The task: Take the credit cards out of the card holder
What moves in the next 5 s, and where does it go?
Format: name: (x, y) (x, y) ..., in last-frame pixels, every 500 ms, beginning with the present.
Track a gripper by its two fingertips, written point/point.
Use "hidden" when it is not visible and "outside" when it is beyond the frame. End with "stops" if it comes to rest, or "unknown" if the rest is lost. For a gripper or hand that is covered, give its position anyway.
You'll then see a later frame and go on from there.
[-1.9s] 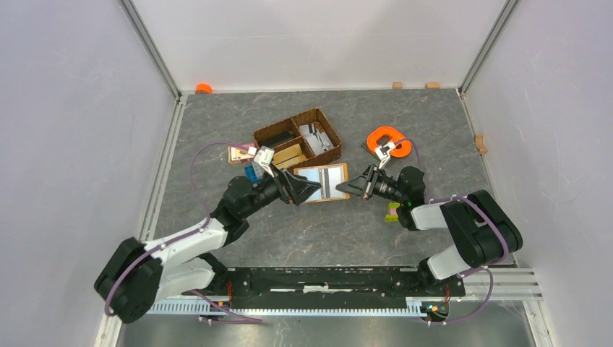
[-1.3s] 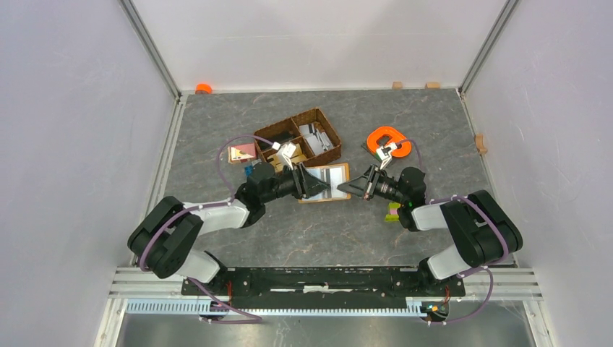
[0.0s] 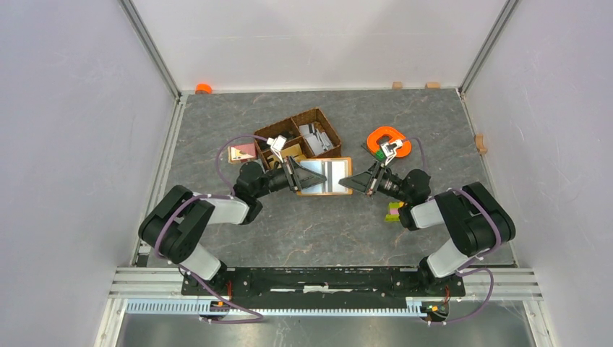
tan card holder: (324, 176) (326, 177) (325, 177) (326, 177) (330, 177) (332, 177) (332, 184) (333, 192) (335, 190) stops
robot's left gripper: (326, 179)/(327, 178) (329, 178)/(329, 178) (327, 182)/(329, 182) (328, 179)/(328, 179) (329, 179)/(329, 179) (331, 179)/(333, 178) (331, 181)/(336, 181) (338, 193)/(338, 193) (327, 190)/(331, 189) (318, 185)/(329, 186) (329, 187)/(329, 187)

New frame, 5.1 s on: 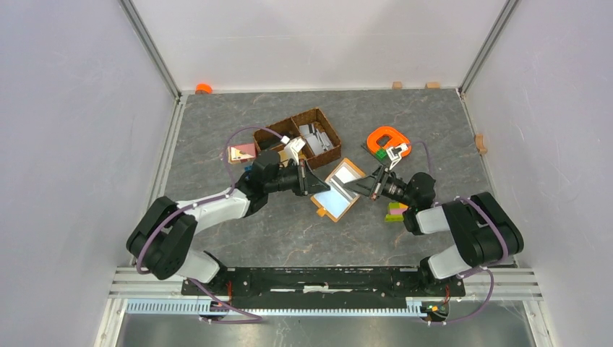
white card with black stripe: (348, 181) (339, 186) (339, 186) (338, 187) (341, 191) (343, 196) (346, 192) (348, 189) stops
robot's left gripper: (328, 186)/(328, 186) (320, 190)/(320, 190) (321, 189)/(321, 189) (322, 190)/(322, 190) (322, 193)/(322, 193) (324, 196)/(324, 196) (302, 179)/(313, 184) (326, 191)/(331, 195) (332, 192)/(335, 194) (337, 195)/(337, 195) (338, 194)/(338, 194)
robot's right gripper: (345, 183)/(346, 183) (348, 176)/(352, 174) (359, 168)/(378, 163) (358, 184)/(375, 170) (349, 196)/(361, 180) (345, 194)/(348, 187) (346, 188)/(347, 188) (354, 183)/(354, 183) (349, 183)/(350, 183) stops

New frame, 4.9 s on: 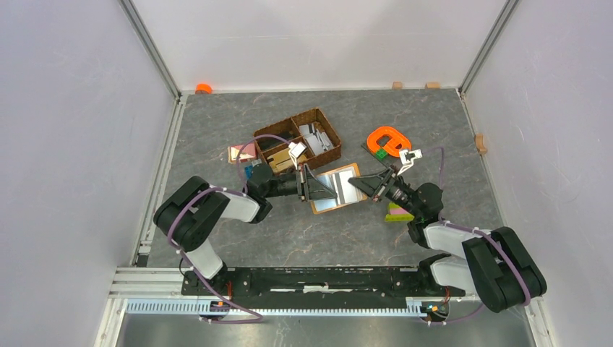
tan card holder: (338, 188) (332, 188) stops
robot's left gripper: (338, 194)/(338, 194) (332, 193)/(332, 192) (329, 189)/(329, 189) (330, 191)/(330, 190) (327, 190)/(327, 190) (326, 188)/(326, 188) (327, 188)/(328, 188) stops
robot's right gripper: (350, 179)/(350, 179) (345, 180)/(345, 180) (344, 181)/(344, 181) (342, 181)/(342, 181) (340, 181)/(341, 181) (341, 186)/(341, 186) stops

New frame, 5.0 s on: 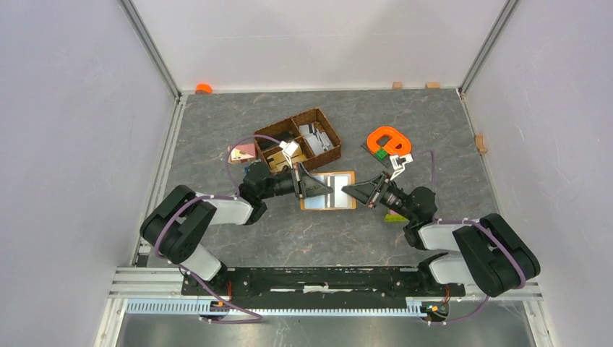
tan card holder: (329, 191) (330, 191) (337, 189) (346, 187) (357, 185) (359, 186) (359, 186) (359, 186) (356, 192) (355, 197) (350, 202)
white card with black stripe: (339, 191) (337, 191) (331, 187) (324, 181) (320, 173) (314, 134) (317, 136) stops
robot's left gripper: (332, 189)/(332, 189) (331, 188)/(331, 188) (325, 183)/(325, 183) (318, 178)/(318, 178) (314, 171)/(314, 171) (310, 133)/(310, 133) (312, 127)/(312, 127) (297, 133)/(313, 120) (288, 169)/(307, 165) (299, 192)/(315, 191) (297, 186)/(312, 186)
robot's right gripper: (344, 186)/(344, 186) (345, 187)/(346, 187) (354, 185)/(354, 185) (364, 185)/(364, 185) (372, 184)/(373, 185) (374, 185)/(375, 186) (374, 185)/(375, 185) (374, 185)/(375, 185) (366, 190)/(367, 190) (369, 192)/(370, 192) (364, 200)/(365, 200)

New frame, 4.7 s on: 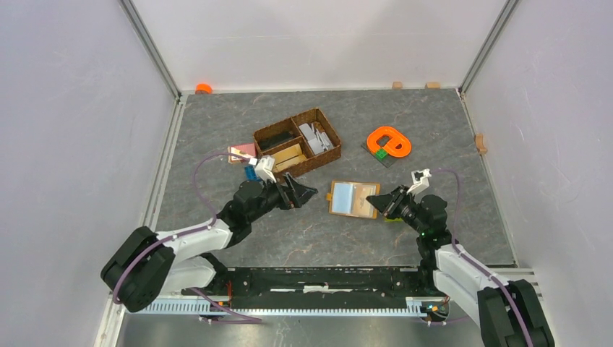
tan card holder: (354, 199) (346, 205) (344, 203) (343, 201) (338, 199) (335, 196) (332, 196) stops
robot's left gripper: (300, 190)/(316, 189) (301, 190)/(316, 190) (314, 195)/(325, 196) (332, 200)/(333, 201) (329, 198)/(329, 198) stops
robot's right gripper: (369, 197)/(369, 197) (361, 201)/(361, 201) (360, 198)/(361, 198) (359, 197)/(360, 196) (359, 199)/(360, 198) (358, 200)/(358, 200) (345, 204)/(346, 203) stops

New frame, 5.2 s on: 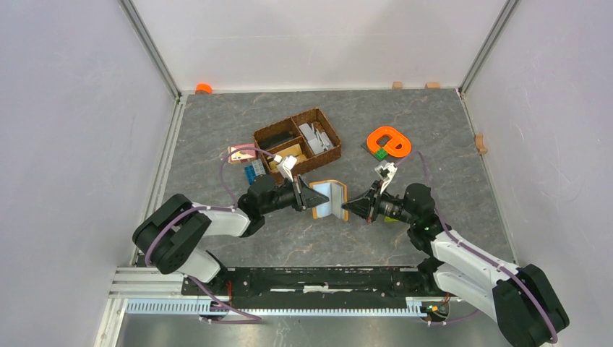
tan card holder: (329, 199) (334, 200) (332, 200) (332, 200) (331, 200) (330, 201) (331, 202) (333, 203) (336, 206) (339, 208) (340, 210)
robot's left gripper: (328, 198)/(328, 198) (328, 200)/(328, 200) (327, 200)/(328, 200) (327, 200)/(328, 200) (327, 200)/(328, 200) (328, 200)/(328, 200) (327, 201)/(328, 201) (329, 202)/(329, 202) (334, 206)/(334, 206) stops

